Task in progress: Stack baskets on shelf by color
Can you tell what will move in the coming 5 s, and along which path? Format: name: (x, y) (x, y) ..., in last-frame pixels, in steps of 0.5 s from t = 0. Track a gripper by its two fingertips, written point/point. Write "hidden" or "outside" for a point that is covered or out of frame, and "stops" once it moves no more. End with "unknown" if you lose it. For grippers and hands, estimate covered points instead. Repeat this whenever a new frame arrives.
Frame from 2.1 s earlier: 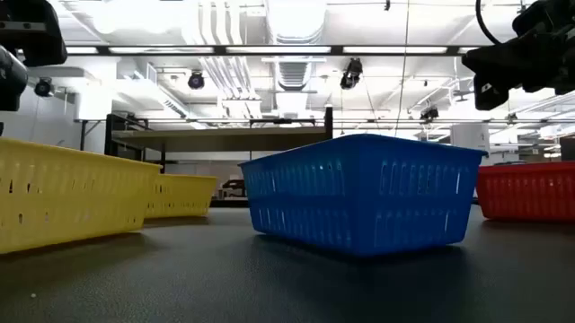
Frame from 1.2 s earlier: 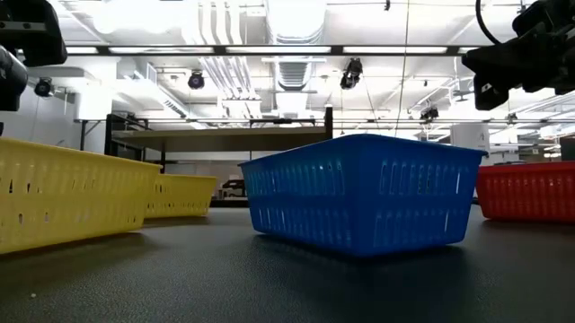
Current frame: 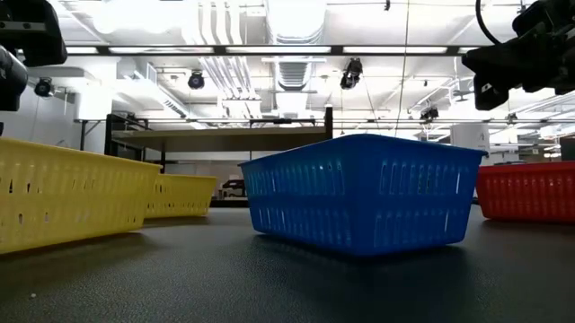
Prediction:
right gripper: (462, 59)/(467, 56) (458, 48)/(462, 41) (455, 44)/(460, 36) (456, 36)/(461, 28) (439, 13)/(448, 10) (416, 0)/(431, 1) (382, 0)/(410, 4) (385, 26)/(404, 3) (388, 38)/(420, 5) (389, 93)/(442, 69) (391, 149)/(464, 132)

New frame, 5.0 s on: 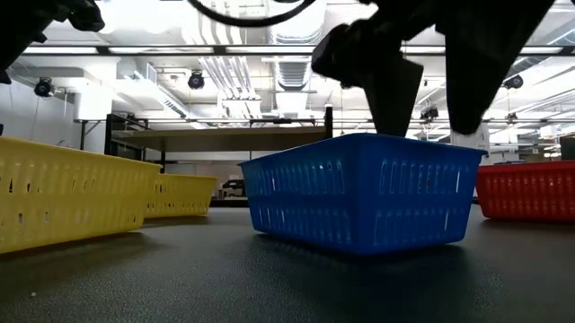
blue plastic basket: (360, 193) (361, 192) (333, 102) (290, 24) (278, 31) (281, 71) (284, 104) (285, 106) stops
left gripper: (97, 25)/(102, 25) (97, 26)/(102, 26) (97, 26)/(102, 26) (97, 25)/(102, 25) (97, 25)/(102, 25) (97, 25)/(102, 25) (97, 25)/(102, 25) (97, 25)/(102, 25) (97, 25)/(102, 25) (122, 23)/(128, 22) (179, 5)/(185, 4)
right gripper: (391, 149)/(464, 132) (411, 186)/(432, 189) outside (267, 0)/(265, 4) (270, 25)/(267, 28) (274, 67)/(272, 70) (278, 100)/(275, 103) (279, 99)/(276, 102) (281, 97)/(277, 101) (291, 65)/(286, 67) (315, 14)/(310, 16)

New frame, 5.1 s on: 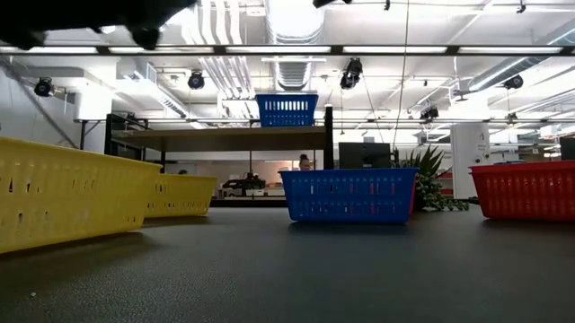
left gripper: (190, 2)/(197, 0) (249, 49)/(253, 48) (253, 94)/(256, 93) (249, 113)/(252, 112) (255, 117)/(259, 115) (237, 102)/(241, 100) (180, 75)/(185, 73) (137, 66)/(144, 65) outside outside outside
right gripper: (320, 4)/(314, 5) (373, 18)/(369, 19) (397, 27)/(392, 27) (400, 30)/(395, 31) (400, 30)/(395, 30) (402, 32)/(397, 33) (401, 28)/(397, 29) (396, 15)/(391, 16) (395, 8)/(390, 9) (392, 4)/(388, 4) (392, 4)/(387, 4)

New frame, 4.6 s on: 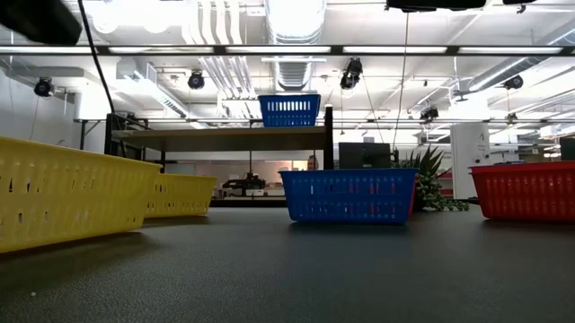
yellow plastic basket: (58, 194) (58, 194) (59, 193) (63, 185) (82, 142) (126, 65) (123, 47) (119, 30) (158, 22) (199, 25) (218, 67)
right gripper: (392, 3)/(387, 4) (392, 4)/(387, 5) (392, 4)/(387, 5) (392, 5)/(387, 6) (393, 5)/(389, 6) (401, 4)/(396, 4) (402, 8)/(398, 9) stops

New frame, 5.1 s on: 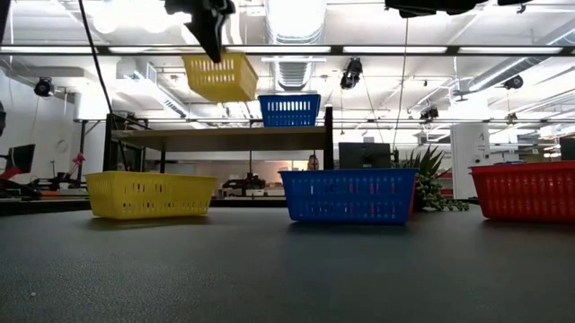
yellow plastic basket: (221, 77) (222, 98) (224, 109) stops
left gripper: (217, 63)/(220, 62) (218, 86)/(222, 84) (221, 100)/(224, 98) (221, 109)/(225, 107) (221, 113)/(225, 110) (221, 113)/(226, 109) (220, 112)/(226, 106) (218, 105)/(226, 99) (214, 78)/(223, 74) (213, 89)/(218, 88) (217, 104)/(220, 102)

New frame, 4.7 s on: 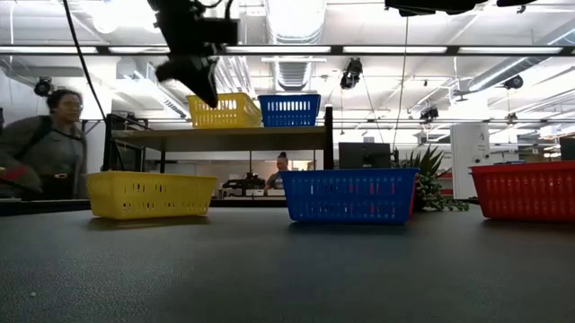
left gripper: (213, 108)/(217, 106) (219, 101)/(223, 99) (225, 94)/(229, 92) (206, 82)/(211, 80) (113, 105)/(121, 105) (55, 150)/(70, 151) (65, 181)/(88, 183) (89, 181)/(109, 184) (98, 192)/(116, 191) (108, 193)/(123, 191) (115, 192)/(125, 190)

